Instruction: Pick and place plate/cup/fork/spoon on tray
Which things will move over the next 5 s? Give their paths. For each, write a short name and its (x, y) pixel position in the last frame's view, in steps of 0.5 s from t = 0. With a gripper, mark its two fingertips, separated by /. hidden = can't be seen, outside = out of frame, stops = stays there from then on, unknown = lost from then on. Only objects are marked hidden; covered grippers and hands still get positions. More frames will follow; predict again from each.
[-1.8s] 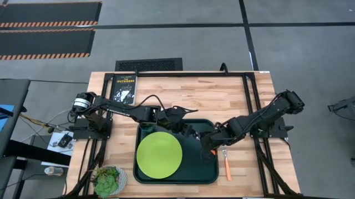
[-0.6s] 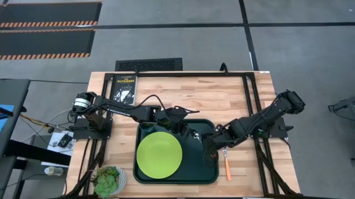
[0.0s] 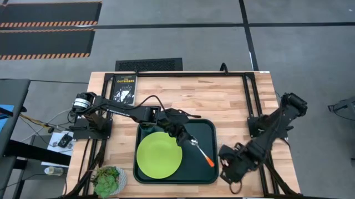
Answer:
orange-handled spoon: (202, 153) (197, 150) (193, 154) stops
robot's right gripper: (223, 170)/(228, 162) (230, 175)/(235, 168) (230, 176)/(234, 169) (229, 175)/(234, 168) stops

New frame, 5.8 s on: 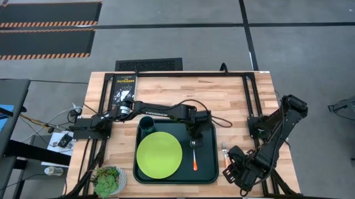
orange-handled fork: (226, 161) (226, 161) (226, 161) (226, 161) (231, 158) (231, 157) (225, 153) (222, 151) (222, 151) (222, 152) (219, 154)
robot's left gripper: (200, 140)/(201, 141) (203, 148)/(203, 151) (203, 147)/(203, 153) (203, 147)/(203, 152) (203, 147)/(203, 152) (213, 140)/(215, 144) (210, 132)/(214, 134) (213, 133)/(216, 135) stops
robot's right gripper: (230, 170)/(236, 165) (228, 173)/(235, 171) (227, 172)/(234, 169) (229, 174)/(233, 172) (233, 169)/(234, 169) (231, 164)/(232, 164) (225, 162)/(226, 161) stops

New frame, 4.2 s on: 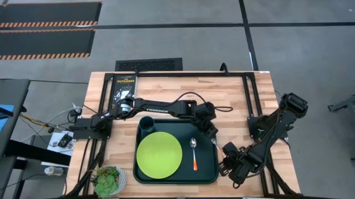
orange-handled fork: (222, 151) (221, 152) (217, 155) (208, 157) (205, 153) stops
robot's left gripper: (212, 135)/(215, 137) (214, 135)/(214, 135) (213, 136)/(213, 136) (209, 141)/(209, 141) (206, 137)/(206, 137) (204, 136)/(204, 136) stops
robot's right gripper: (223, 162)/(225, 161) (223, 162)/(225, 161) (221, 164)/(226, 160) (228, 176)/(235, 170) (232, 177)/(240, 172) stops

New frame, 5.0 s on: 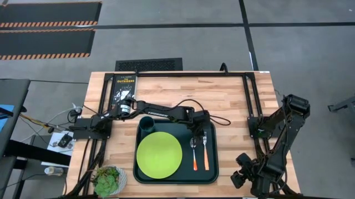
robot's left gripper: (204, 133)/(204, 135) (202, 134)/(202, 136) (202, 133)/(202, 137) (202, 130)/(202, 135) (211, 126)/(211, 132) (191, 101)/(192, 110) (152, 99)/(155, 107) (139, 123)/(139, 132) (106, 107)/(101, 117) (102, 102)/(97, 109) (104, 104)/(99, 110)
robot's right gripper: (232, 178)/(240, 173) (232, 177)/(240, 172) (233, 177)/(240, 172) (233, 176)/(240, 170) (228, 171)/(234, 165) (212, 154)/(218, 147) (187, 146)/(189, 137) (191, 114)/(190, 105) (211, 96)/(209, 86) (214, 101)/(212, 92) (233, 95)/(232, 87)

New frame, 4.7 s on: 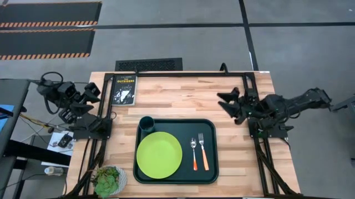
robot's left gripper: (100, 101)/(94, 107) (108, 107)/(103, 113) (120, 118)/(116, 124) (129, 126)/(126, 131) (134, 130)/(131, 135) (124, 141)/(119, 147) (130, 136)/(126, 142) (136, 128)/(132, 134) (138, 121)/(136, 127) (139, 117)/(137, 123) (139, 117)/(138, 123)
robot's right gripper: (219, 101)/(218, 93) (238, 97)/(236, 89) (229, 107)/(227, 100) (228, 109)/(226, 103) (225, 110)/(224, 104) (226, 119)/(223, 112) (224, 119)/(222, 111) (222, 120)/(221, 112) (221, 115)/(221, 108) stops

